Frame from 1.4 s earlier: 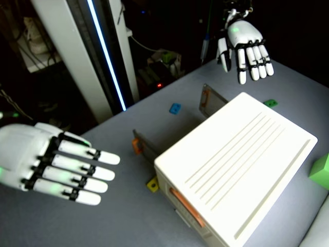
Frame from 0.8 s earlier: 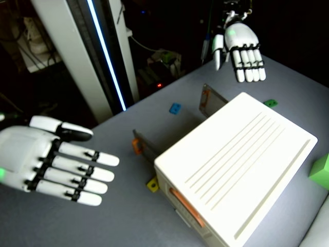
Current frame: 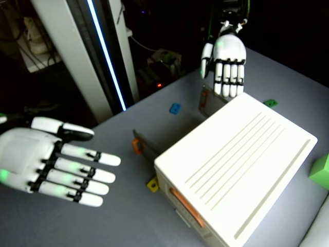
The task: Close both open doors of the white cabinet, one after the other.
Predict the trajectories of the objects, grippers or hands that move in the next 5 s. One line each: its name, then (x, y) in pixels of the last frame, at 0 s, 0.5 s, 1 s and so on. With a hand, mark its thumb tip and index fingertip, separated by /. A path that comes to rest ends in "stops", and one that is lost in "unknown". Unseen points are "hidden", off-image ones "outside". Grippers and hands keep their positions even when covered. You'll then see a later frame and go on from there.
translucent cabinet door with orange handle: (213, 105) (210, 108) (207, 111) (206, 116) hidden hidden hidden hidden hidden hidden hidden
translucent cabinet door with orange handle: (148, 151) (148, 151) (148, 151) (148, 151) (148, 151) (148, 151) (148, 151) (150, 149) (158, 145) (169, 141) (176, 141)
left robot hand: (94, 135)/(120, 162) (94, 135)/(120, 162) (94, 135)/(120, 162) (93, 134)/(120, 163) (93, 134)/(120, 163) (94, 134)/(121, 162) (99, 132)/(128, 157) (110, 129)/(141, 149) (119, 124)/(152, 141) (126, 120)/(160, 134) (135, 115)/(168, 125)
right robot hand: (203, 78)/(217, 94) (201, 79)/(214, 96) (196, 82)/(207, 99) (193, 84)/(203, 102) (192, 87)/(201, 107) (191, 87)/(200, 106) (195, 82)/(206, 99) (207, 76)/(225, 90) (214, 71)/(238, 83) stops

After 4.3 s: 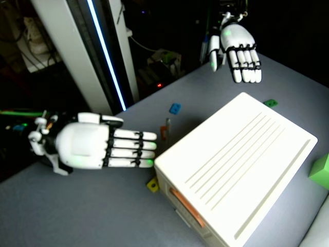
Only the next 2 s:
translucent cabinet door with orange handle: (166, 141) (173, 141) (178, 141) hidden hidden
left robot hand: (123, 122)/(156, 137) (131, 117)/(165, 129) (140, 115)/(174, 125) (146, 115)/(181, 124) (147, 110)/(182, 119)

